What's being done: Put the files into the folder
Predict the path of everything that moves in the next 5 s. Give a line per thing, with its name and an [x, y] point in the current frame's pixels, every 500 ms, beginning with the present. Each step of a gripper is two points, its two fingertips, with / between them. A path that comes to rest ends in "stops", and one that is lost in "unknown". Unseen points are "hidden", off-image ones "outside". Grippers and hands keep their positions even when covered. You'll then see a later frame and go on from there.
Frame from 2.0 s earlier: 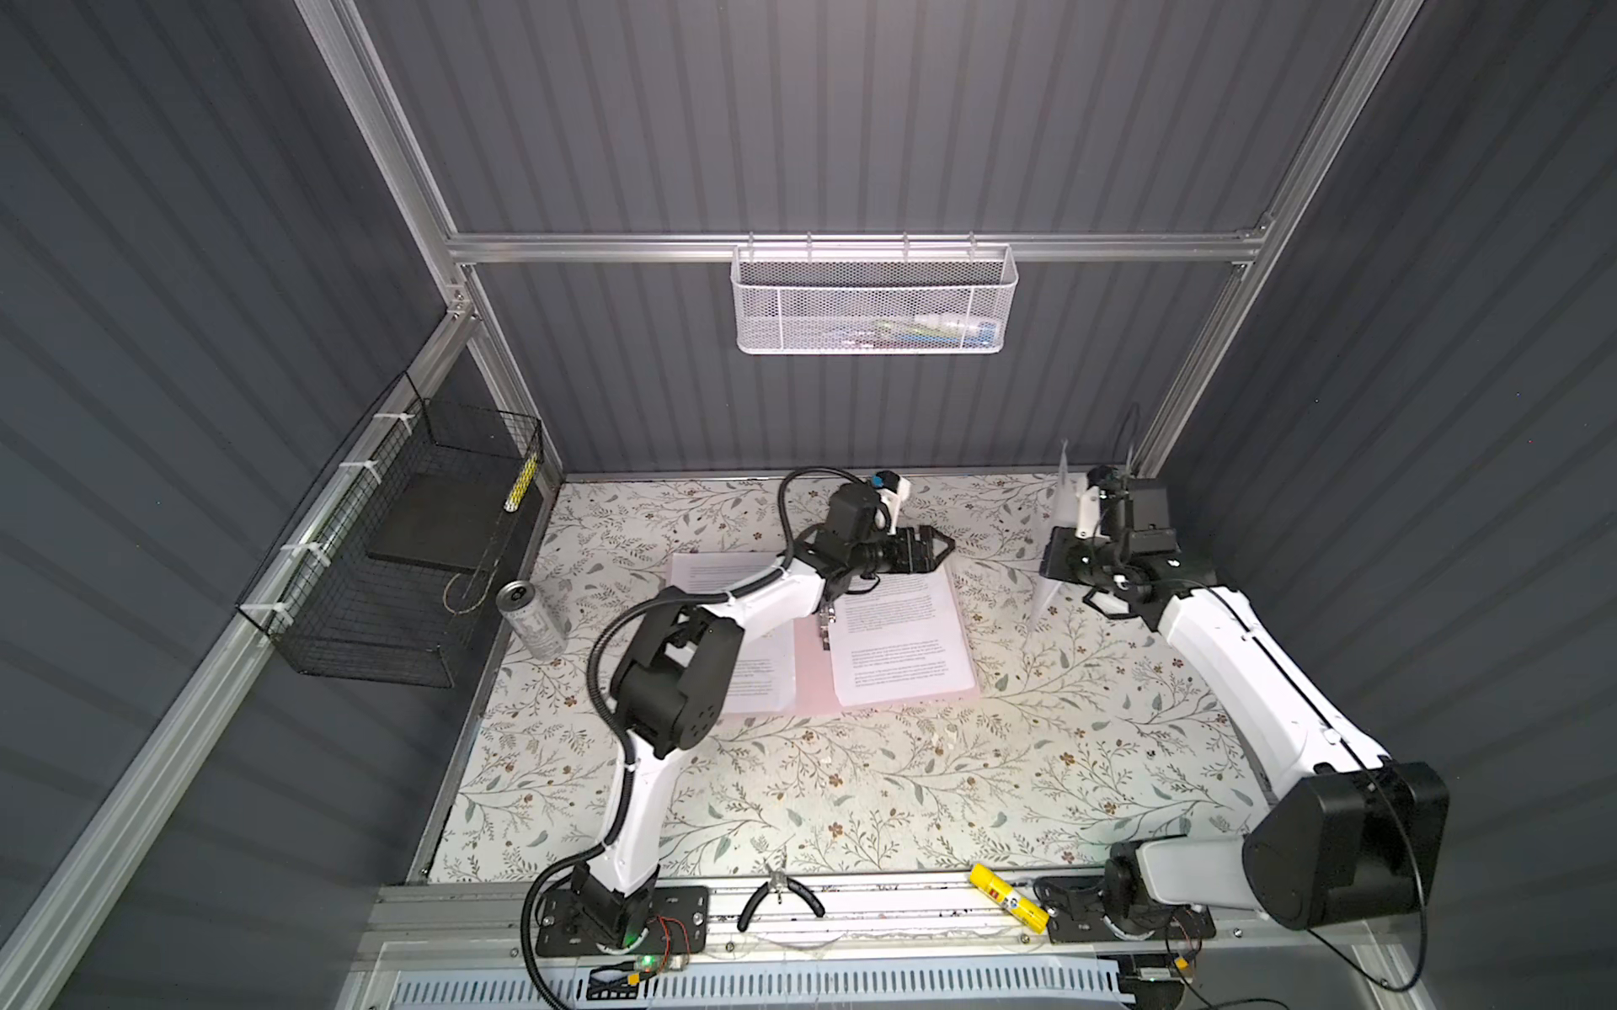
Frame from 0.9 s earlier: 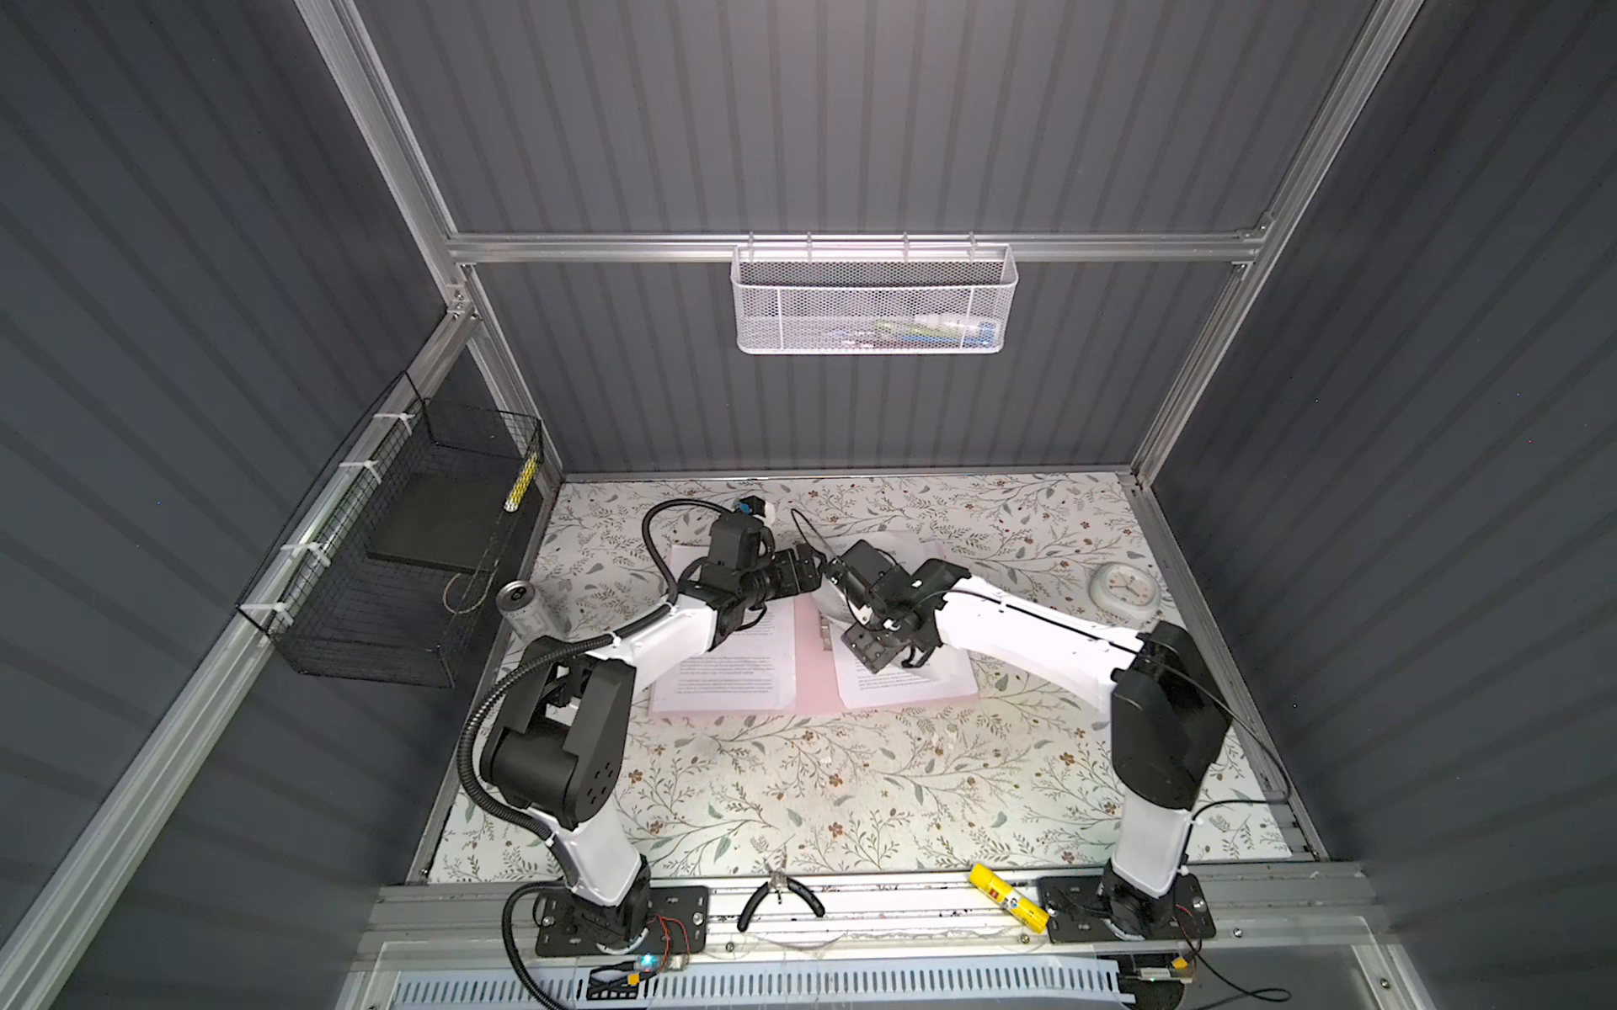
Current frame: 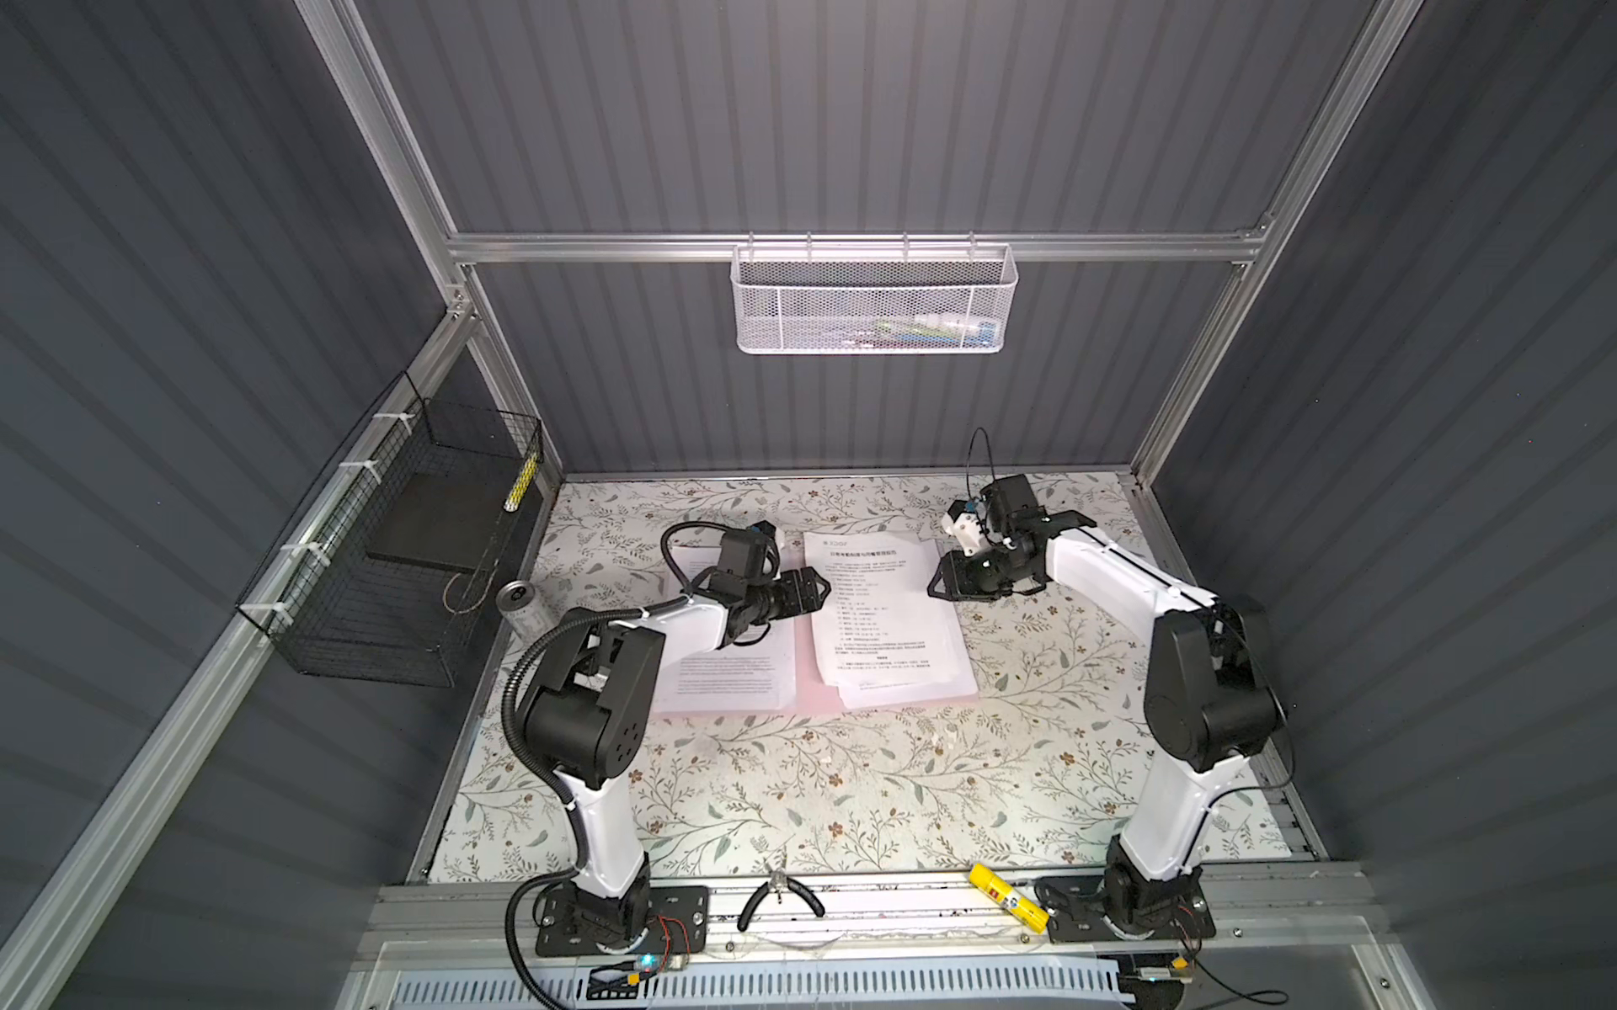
robot's right gripper: [928, 592]/[947, 592] [929, 598]/[947, 600] [929, 604]/[946, 607] [928, 613]/[946, 617] [917, 610]/[932, 615] [906, 605]/[920, 612] [897, 607]/[910, 614] [901, 611]/[901, 611] [929, 590]/[930, 590] [955, 622]/[956, 622] [942, 623]/[942, 624]

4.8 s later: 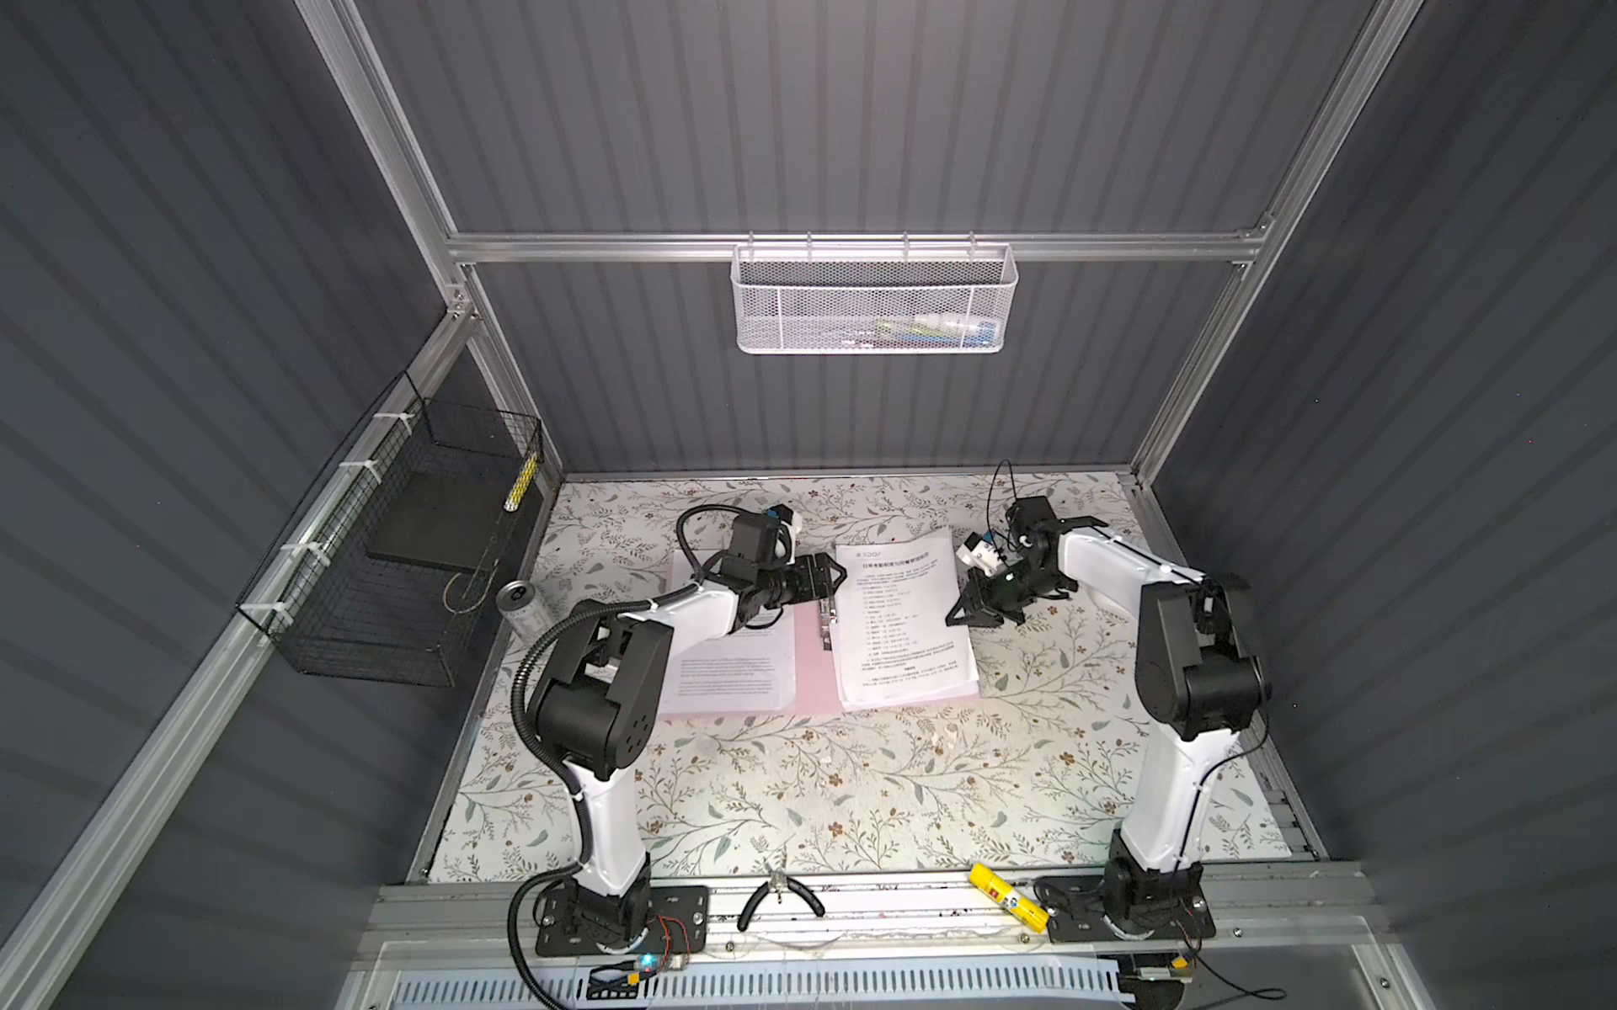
robot's left gripper: [811, 582]/[846, 574] [811, 582]/[846, 574] [810, 581]/[846, 574] [809, 581]/[845, 573] [808, 581]/[844, 573] [808, 582]/[844, 575] [795, 582]/[842, 573] [772, 562]/[817, 549] [806, 572]/[842, 563] [821, 572]/[855, 563] [819, 574]/[855, 566]
robot's right gripper: [947, 623]/[948, 623] [938, 626]/[938, 626] [931, 618]/[953, 626] [969, 621]/[976, 623] [982, 655]/[984, 656] [970, 674]/[971, 674] [967, 649]/[1001, 651] [931, 551]/[975, 562] [916, 572]/[956, 584] stops

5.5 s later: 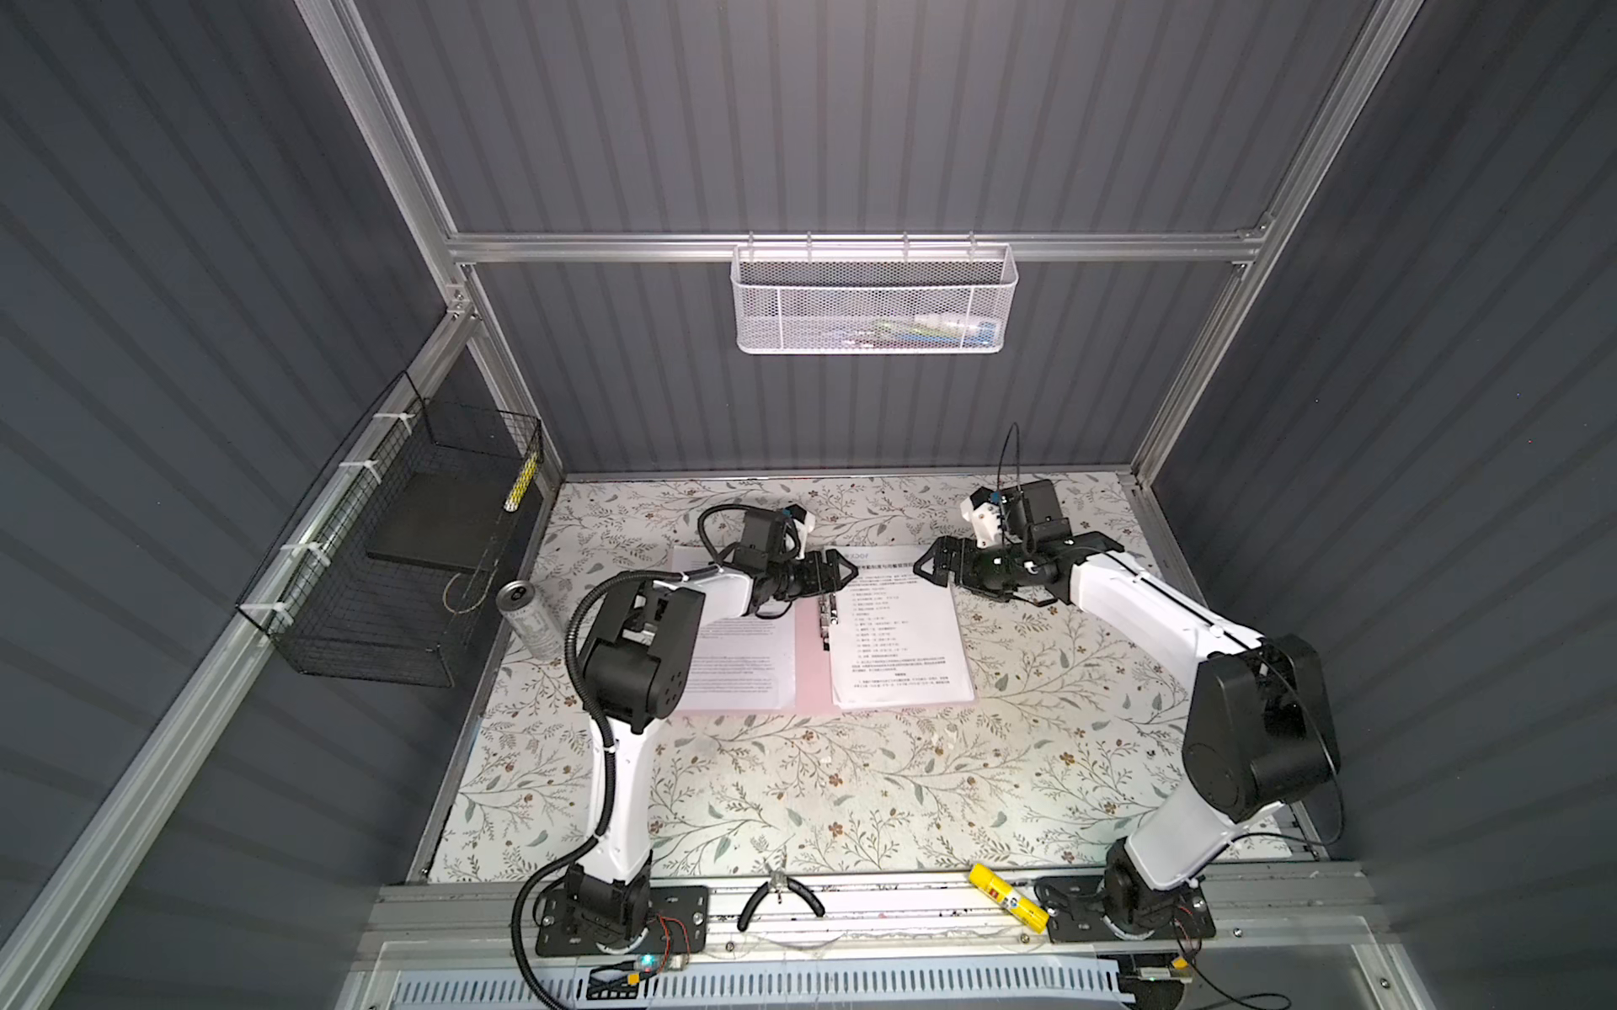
robot's left gripper: [824, 580]/[858, 572] [831, 574]/[865, 567] [832, 575]/[865, 568] [832, 573]/[866, 566] [832, 576]/[866, 569] [832, 579]/[866, 572] [831, 580]/[865, 573] [840, 581]/[874, 576] [833, 600]/[868, 597] [778, 625]/[818, 620] [756, 652]/[790, 643]
robot's right gripper: [915, 569]/[956, 581] [915, 569]/[957, 581] [927, 567]/[971, 579] [927, 583]/[971, 595] [913, 580]/[955, 592] [903, 581]/[945, 592] [910, 575]/[957, 586] [914, 569]/[962, 581] [905, 575]/[943, 586] [831, 614]/[841, 619] [818, 625]/[826, 632]

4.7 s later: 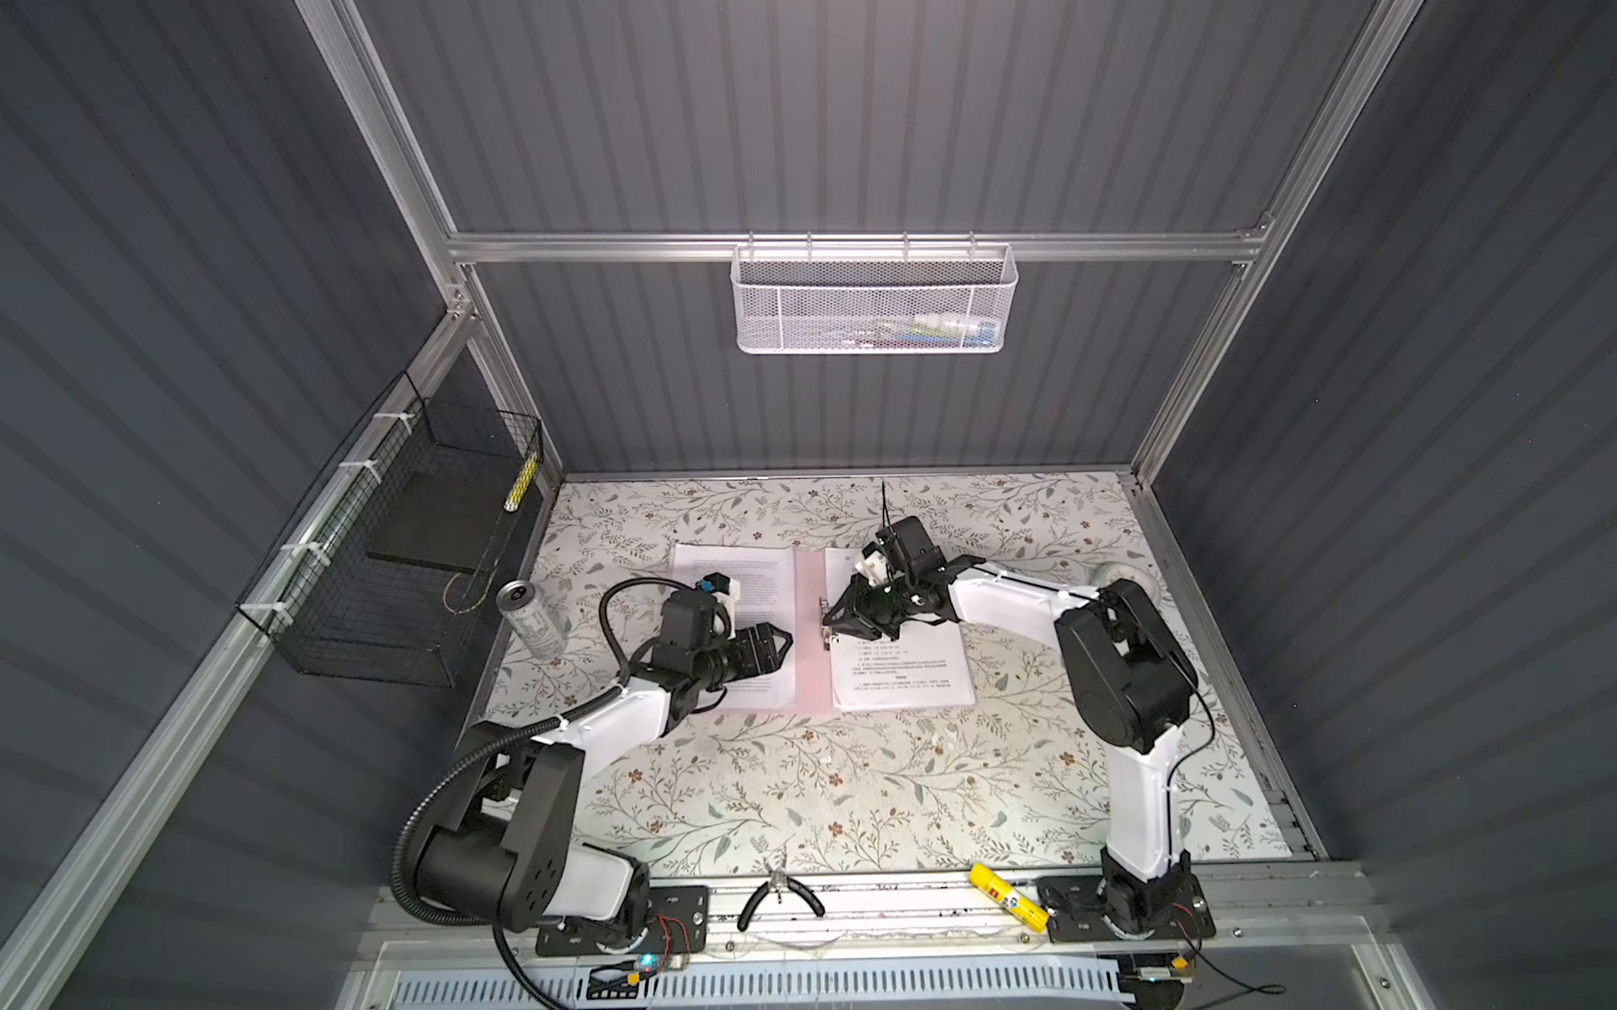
printed white sheet: [897, 624] [897, 624] [872, 601] [846, 574] [864, 576] [869, 582] stops
robot's left gripper: [755, 648]/[791, 639] [757, 654]/[790, 645] [759, 657]/[792, 647] [764, 659]/[796, 650] [755, 640]/[788, 629] [735, 623]/[771, 613] stops

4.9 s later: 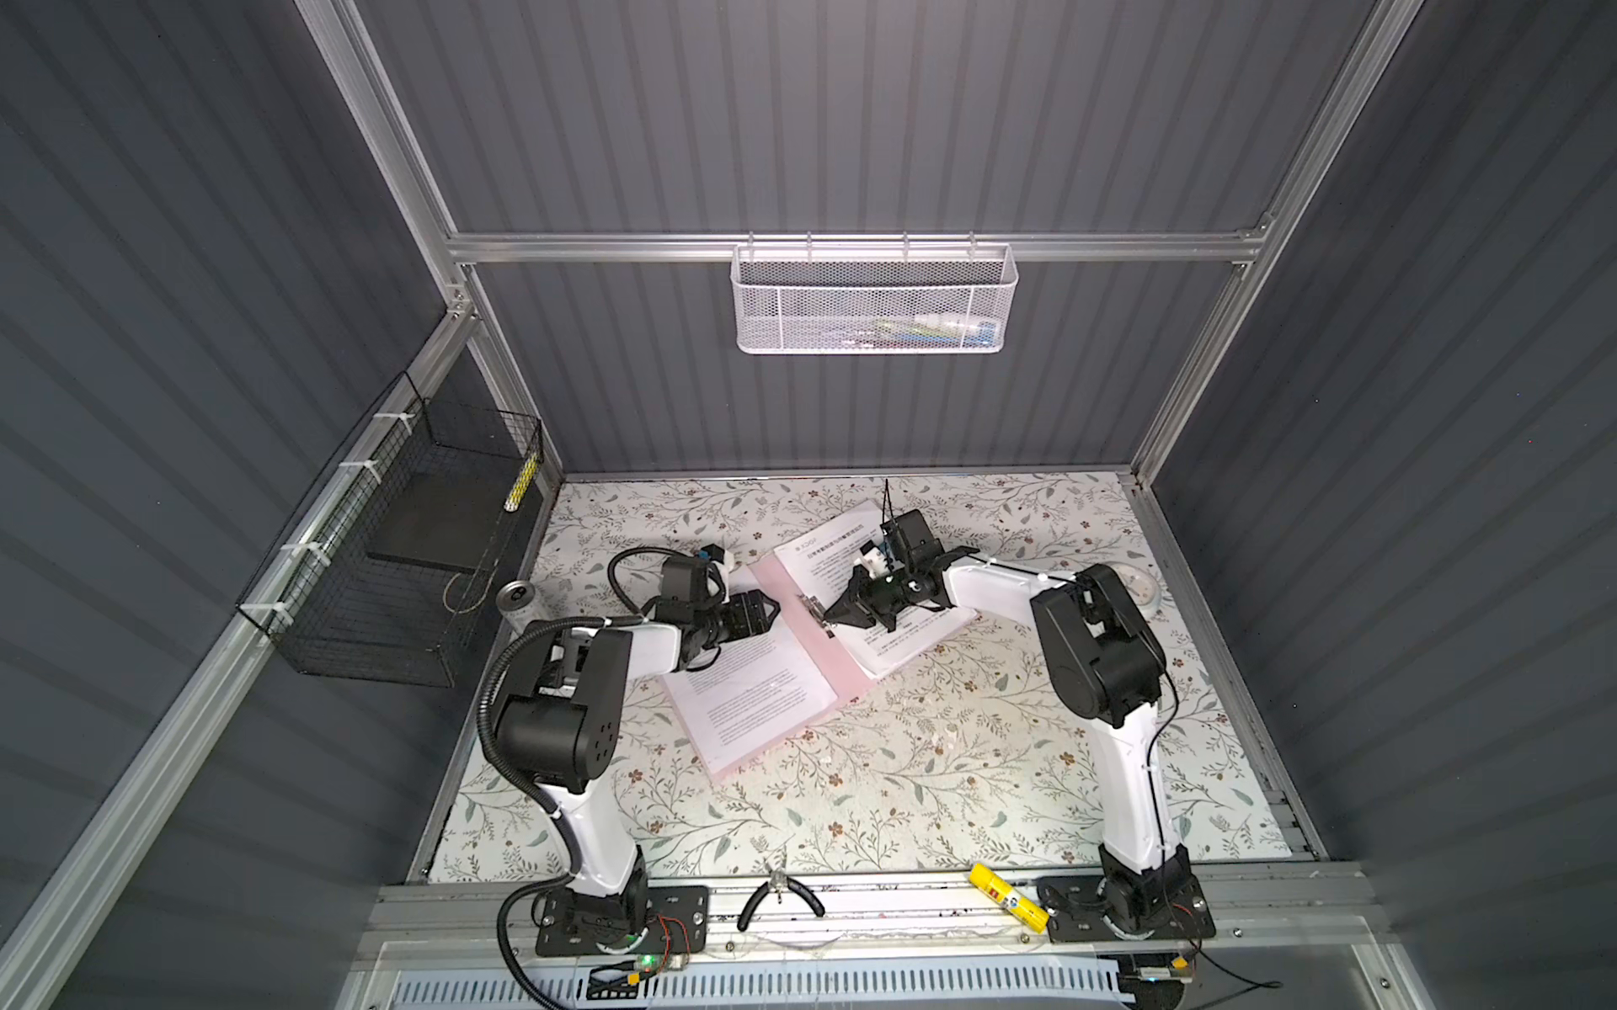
printed white sheet: [877, 586] [877, 586] [877, 586] [877, 586] [882, 591] [884, 588] [886, 588] [889, 588] [902, 616] stops
robot's left gripper: [744, 617]/[777, 608] [744, 616]/[778, 607] [745, 616]/[779, 607] [746, 616]/[779, 607] [750, 612]/[782, 603] [753, 610]/[784, 601] [755, 610]/[785, 601] [756, 609]/[787, 601] [757, 607]/[792, 598] [729, 587]/[774, 576] [668, 654]/[723, 633]
robot's right gripper: [824, 618]/[825, 619] [823, 618]/[827, 622] [821, 618]/[824, 622] [819, 621]/[821, 623] [829, 624]/[830, 625] [837, 629]/[837, 630] [843, 630]/[844, 631] [841, 632]/[842, 632] [842, 643]/[845, 647] [855, 607]/[870, 624] [941, 593]/[963, 605]

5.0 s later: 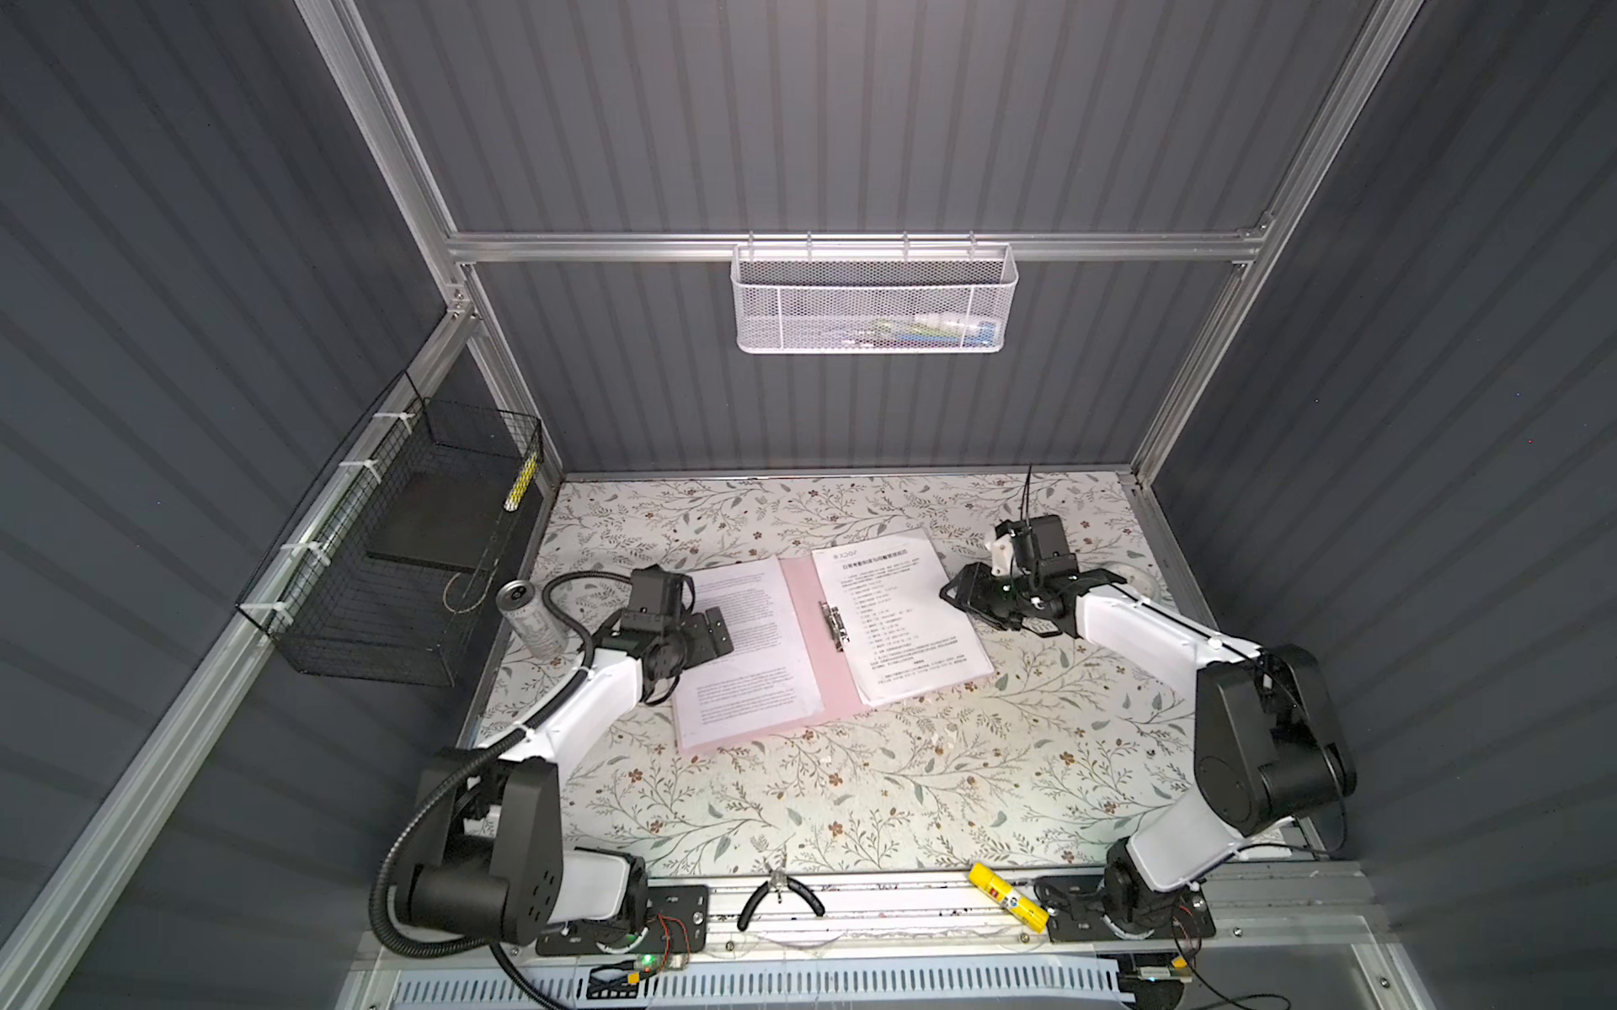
pink folder: [821, 639] [821, 639] [824, 633] [827, 628] [840, 622] [882, 614] [894, 611] stops
robot's left gripper: [668, 654]/[723, 633] [641, 665]/[688, 632] [663, 642]/[695, 609] [680, 627]/[703, 595] [704, 566]/[725, 540] [775, 521]/[797, 499] [873, 506]/[897, 490] [904, 548]/[938, 538] [902, 585]/[946, 588] [881, 579]/[931, 590] [794, 559]/[856, 569]
robot's right gripper: [941, 593]/[963, 605] [979, 603]/[1006, 618] [973, 601]/[992, 620] [967, 599]/[982, 619] [965, 600]/[981, 619] [963, 598]/[977, 616] [957, 605]/[969, 624] [972, 621]/[988, 640] [1022, 598]/[1049, 614] [1007, 592]/[1034, 604] [950, 589]/[1004, 599]

